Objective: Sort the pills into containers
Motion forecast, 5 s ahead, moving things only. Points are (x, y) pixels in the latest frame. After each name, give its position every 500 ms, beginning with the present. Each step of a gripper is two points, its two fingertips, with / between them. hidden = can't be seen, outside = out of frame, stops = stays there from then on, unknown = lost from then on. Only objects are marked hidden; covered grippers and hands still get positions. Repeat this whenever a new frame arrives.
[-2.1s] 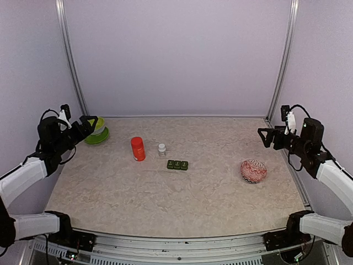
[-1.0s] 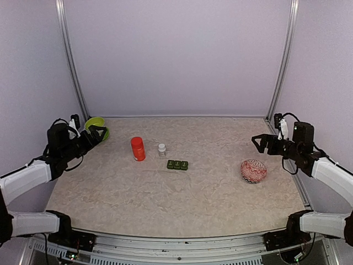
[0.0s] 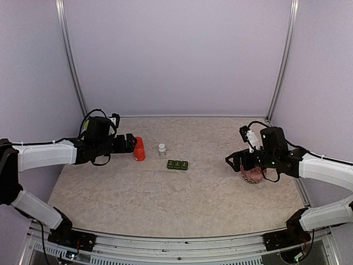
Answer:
robot's left gripper: (117, 142)/(136, 141) (127, 140)/(145, 141) (128, 140)/(145, 141) (130, 140)/(145, 142) (129, 142)/(146, 143) (130, 143)/(147, 145) (136, 149)/(153, 151) (142, 157)/(159, 159) (147, 162)/(164, 164) (147, 164)/(164, 165) (148, 161)/(166, 167)
robot's right gripper: (226, 160)/(243, 154) (218, 162)/(236, 155) (214, 168)/(231, 160) (213, 166)/(231, 157) (207, 169)/(224, 159) (186, 169)/(199, 157) (179, 172)/(188, 159) (178, 173)/(185, 161) (177, 173)/(182, 164) (179, 173)/(182, 167) (180, 170)/(183, 163)

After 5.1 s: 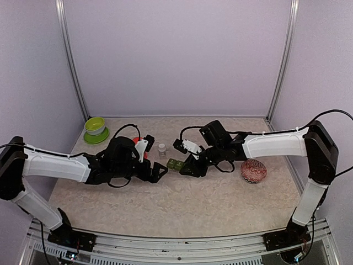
green three-compartment pill organizer: (178, 166) (185, 180) (183, 180) (181, 183) stops
robot's left gripper: (149, 163)/(167, 170) (157, 168)/(169, 182) (164, 166)/(169, 187) (168, 172)/(168, 192) (169, 176)/(169, 190) (169, 179)/(169, 189) (171, 179)/(171, 190) (171, 179)/(171, 190) (171, 179)/(170, 192) stops
robot's right gripper: (181, 173)/(185, 166) (188, 187)/(191, 180) (186, 188)/(187, 180) (184, 192)/(184, 183) stops

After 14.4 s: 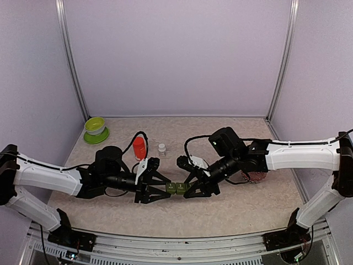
robot's left gripper: (170, 183)/(170, 196) (170, 184)/(170, 194) (169, 178)/(170, 194) (169, 175)/(172, 191) (170, 175)/(172, 191) (168, 170)/(172, 186) (164, 163)/(170, 177) (163, 166)/(171, 179) (165, 168)/(173, 181) (166, 169)/(173, 181) (157, 160)/(167, 173)

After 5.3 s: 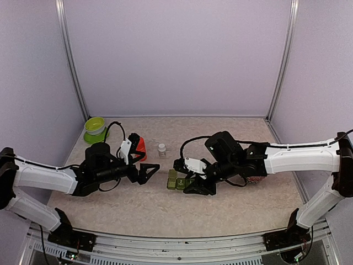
green three-compartment pill organizer: (180, 183) (188, 176) (189, 170) (188, 169) (190, 168) stops
robot's left gripper: (145, 154)/(159, 166) (134, 149)/(149, 158) (131, 147)/(146, 156) (130, 147)/(145, 155) (130, 147)/(144, 154) (126, 146)/(141, 151) (120, 146)/(137, 148) stops
robot's right gripper: (185, 191)/(186, 181) (192, 181)/(194, 173) (192, 175)/(194, 168) (193, 176)/(196, 166) (197, 173)/(202, 160) (201, 172)/(209, 156) (204, 166)/(218, 151) (198, 164)/(215, 152) (187, 162)/(204, 152) stops

